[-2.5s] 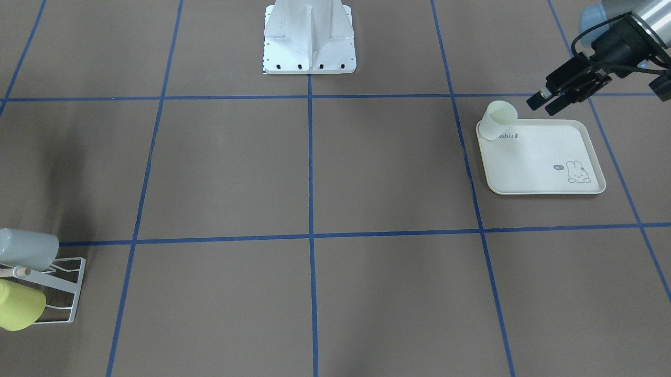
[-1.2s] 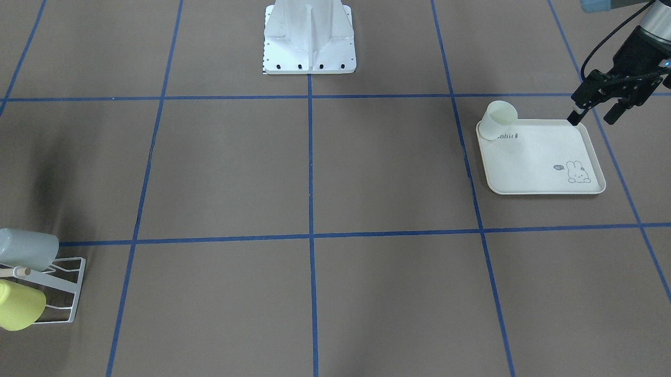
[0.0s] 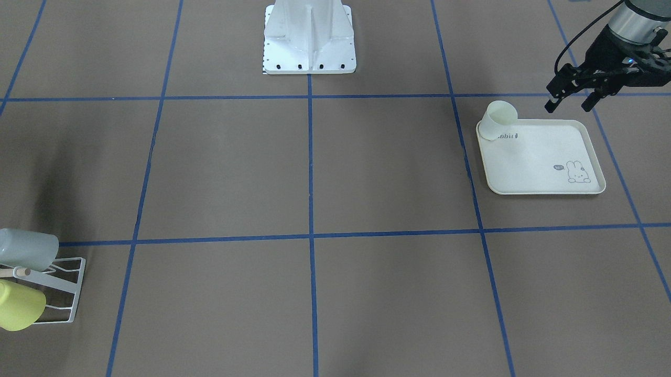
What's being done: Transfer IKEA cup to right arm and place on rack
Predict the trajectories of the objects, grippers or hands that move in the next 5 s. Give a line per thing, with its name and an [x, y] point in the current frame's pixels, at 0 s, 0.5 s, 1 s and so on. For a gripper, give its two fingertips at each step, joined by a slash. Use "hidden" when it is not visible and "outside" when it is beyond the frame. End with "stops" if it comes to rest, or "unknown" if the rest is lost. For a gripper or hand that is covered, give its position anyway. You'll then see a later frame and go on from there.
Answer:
white plastic cup: [498, 120] [498, 120] [498, 120] [498, 120] [498, 120] [498, 120] [498, 117] [498, 115] [481, 106] [461, 96] [439, 76]
robot's left gripper: [583, 110]/[549, 111] [582, 105]/[547, 106] [579, 99]/[545, 100] [564, 91]/[530, 93] [552, 100]/[519, 102] [533, 110]/[501, 111] [523, 113]/[494, 113] [508, 110]/[504, 110] [523, 108]/[522, 108] [495, 103]/[493, 103] [444, 71]/[442, 71]
robot's right gripper: outside outside outside outside outside outside outside [18, 159]/outside [51, 160]/[2, 170] [146, 155]/[106, 164] [225, 108]/[196, 125]

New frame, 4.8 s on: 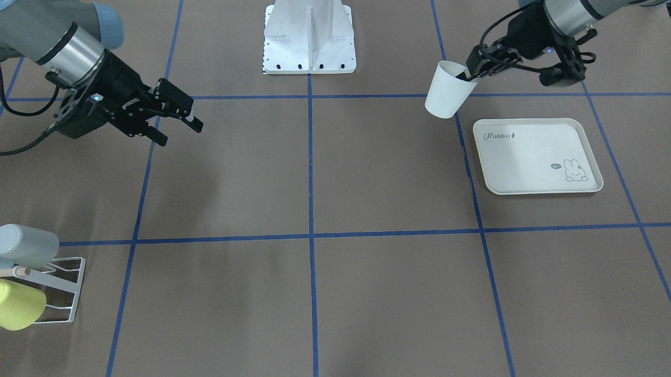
white plastic cup: [449, 89] [420, 52] [394, 17] [391, 22] [381, 13] [370, 4] hidden hidden hidden hidden hidden
robot's left gripper: [460, 84]/[459, 84] [422, 42]/[421, 42] [405, 8]/[404, 7] [402, 21]/[401, 20] [399, 26]/[398, 25] [377, 3]/[377, 2] outside outside outside outside outside
robot's right gripper: [200, 131]/[166, 144] [264, 62]/[242, 89] outside/[284, 36] outside/[300, 14] outside/[304, 10] outside/[311, 3] outside outside outside outside outside

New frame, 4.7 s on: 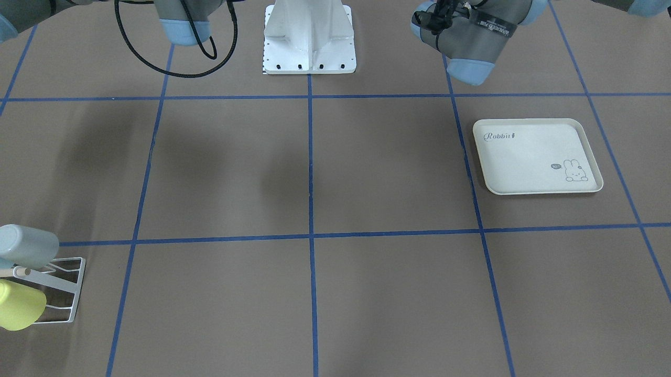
robot's left gripper: outside outside outside outside [422, 50]/[437, 29] [483, 124]/[484, 102] [563, 166]/[548, 150] [656, 192]/[624, 184] outside/[652, 189] outside/[646, 182] outside/[645, 179]
robot's right gripper: outside outside outside outside [273, 20]/[270, 57] [184, 100]/[172, 128] [90, 150]/[67, 169] outside outside outside outside

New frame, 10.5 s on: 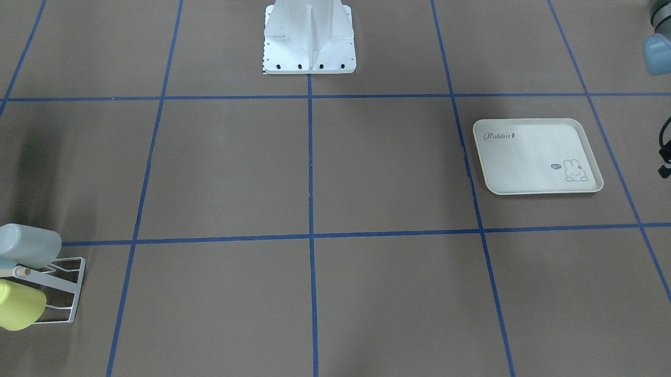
robot's left gripper: outside/[662, 175] outside outside outside stops

